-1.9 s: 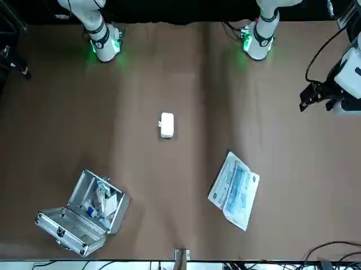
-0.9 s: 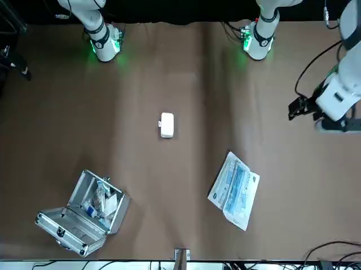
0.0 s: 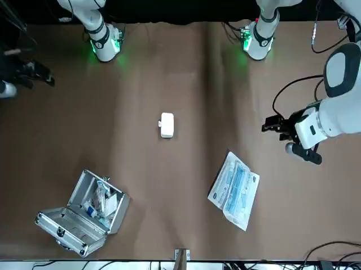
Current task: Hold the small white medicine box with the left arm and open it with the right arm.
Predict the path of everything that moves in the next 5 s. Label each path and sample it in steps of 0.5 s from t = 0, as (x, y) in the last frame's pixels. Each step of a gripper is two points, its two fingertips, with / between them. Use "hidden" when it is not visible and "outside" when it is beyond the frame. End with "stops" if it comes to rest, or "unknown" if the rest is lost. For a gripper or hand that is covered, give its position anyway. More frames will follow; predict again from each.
left gripper: (54, 83)/(53, 86) (81, 99)/(80, 102) (95, 107)/(95, 110) (102, 111)/(102, 114) (110, 115)/(110, 118) (117, 116)/(117, 118) (124, 115)/(124, 117) (133, 113)/(133, 115) (143, 112)/(143, 114) (148, 110)/(148, 113) (150, 110)/(150, 113)
right gripper: (262, 131)/(280, 140) (257, 134)/(269, 150) (248, 136)/(255, 156) (237, 137)/(240, 160) (226, 139)/(225, 164) (217, 131)/(211, 155) (205, 123)/(198, 144) (188, 125)/(182, 144) (179, 125)/(174, 144) (175, 125)/(170, 143) (173, 126)/(168, 144)

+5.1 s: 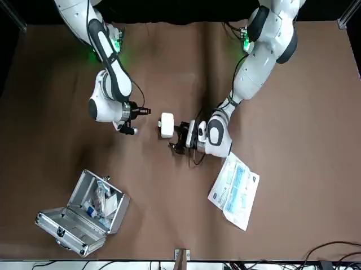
left gripper: (151, 110)/(151, 113) (154, 113)/(154, 115) (155, 116)/(155, 118) (155, 118)/(155, 120) (156, 120)/(156, 123) (157, 121)/(157, 123) (159, 121)/(159, 124) (160, 121)/(160, 123) (161, 120)/(161, 122) stops

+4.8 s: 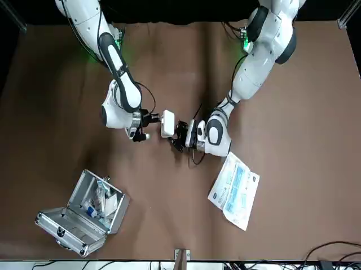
left gripper: (162, 118)/(162, 120) (164, 117)/(164, 119) (166, 116)/(166, 118) (168, 115)/(168, 118) (169, 115)/(169, 117) (172, 114)/(172, 117) (174, 113)/(174, 116) (177, 112)/(177, 115) (180, 114)/(180, 116) (182, 116)/(182, 118) (183, 117)/(183, 119)
right gripper: (172, 133)/(170, 138) (172, 133)/(170, 138) (172, 133)/(170, 138) (172, 133)/(170, 138) (172, 133)/(170, 138) (174, 129)/(169, 145) (176, 129)/(171, 148) (182, 132)/(178, 151) (187, 133)/(182, 153) (191, 133)/(186, 154) (199, 136)/(196, 158)

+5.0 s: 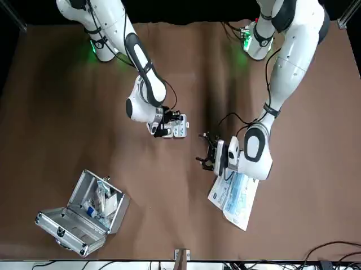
left gripper: (183, 117)/(183, 119) (183, 118)/(183, 120) (183, 118)/(183, 120) (182, 119)/(182, 121) (180, 122)/(180, 124) (166, 123)/(166, 125) (150, 123)/(150, 125) (136, 123)/(136, 125) (122, 123)/(123, 125) (107, 116)/(107, 118) (89, 105)/(89, 108)
right gripper: (199, 136)/(196, 158) (207, 141)/(208, 163) (219, 149)/(225, 164) (232, 155)/(236, 158) (243, 159)/(246, 163) (262, 148)/(263, 153) (281, 135)/(282, 140) (291, 130)/(291, 136) (296, 130)/(297, 135) (307, 124)/(309, 130) (305, 124)/(325, 124)

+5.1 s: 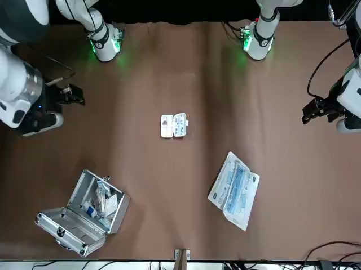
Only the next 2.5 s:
left gripper: (85, 102)/(84, 105) (68, 100)/(67, 102) (55, 85)/(54, 88) (51, 82)/(50, 85) (50, 84)/(49, 87) (49, 86)/(48, 89)

